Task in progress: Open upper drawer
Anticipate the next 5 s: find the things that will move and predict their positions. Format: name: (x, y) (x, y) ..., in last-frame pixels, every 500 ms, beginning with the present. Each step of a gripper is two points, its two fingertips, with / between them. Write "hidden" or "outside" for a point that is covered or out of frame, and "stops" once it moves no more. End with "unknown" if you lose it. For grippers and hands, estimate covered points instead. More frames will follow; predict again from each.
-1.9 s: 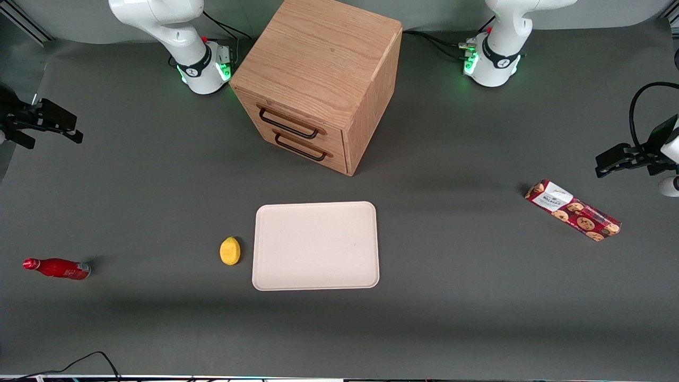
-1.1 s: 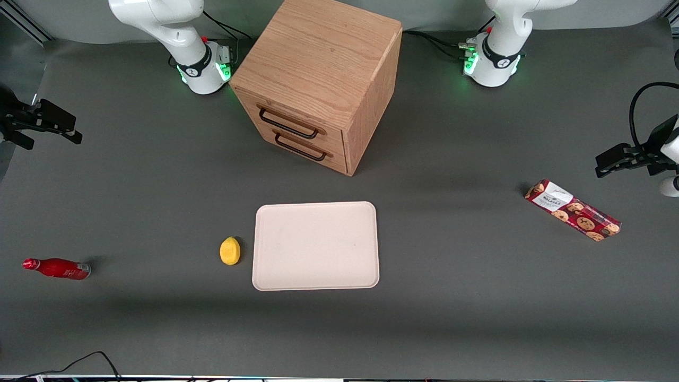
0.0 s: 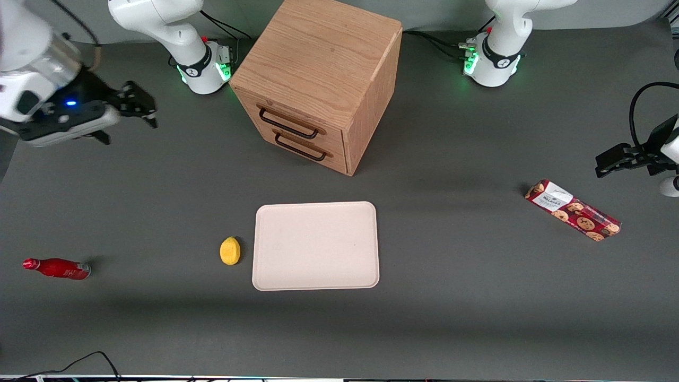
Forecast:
wooden upper drawer with black handle: (313, 82) (313, 82) (313, 82) (313, 82) (313, 82) (313, 82) (313, 82) (313, 82) (313, 82) (310, 86) (306, 94)
gripper: (110, 141)/(154, 126) (185, 131)/(222, 109) (228, 120)/(260, 94) (241, 123)/(271, 97) (245, 144)/(268, 115) (253, 149)/(274, 122) (265, 148)/(285, 122) (270, 148)/(290, 123) (272, 149)/(292, 124) (273, 152)/(292, 128) (262, 164)/(281, 140)

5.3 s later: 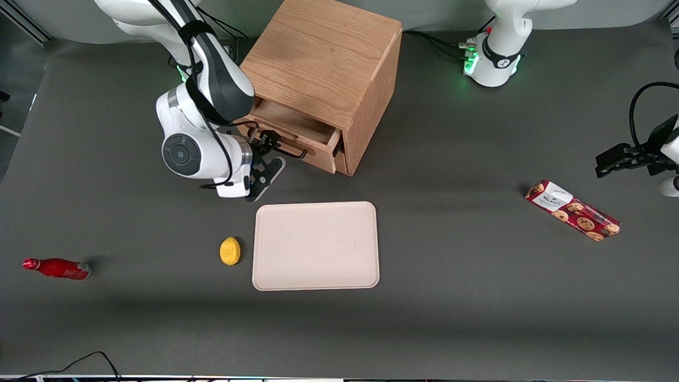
wooden upper drawer with black handle: (303, 99) (298, 108) (294, 118) (288, 127) (282, 136) (277, 145) (273, 152) (270, 157) stops
gripper: (258, 169)/(277, 145) (251, 183)/(270, 158) (245, 193)/(265, 169) (240, 202)/(260, 178) (230, 215)/(250, 191) (223, 223)/(244, 200) (217, 229)/(239, 206) (210, 233)/(231, 210) (206, 237)/(228, 212) (181, 228)/(207, 198) (130, 175)/(167, 156)

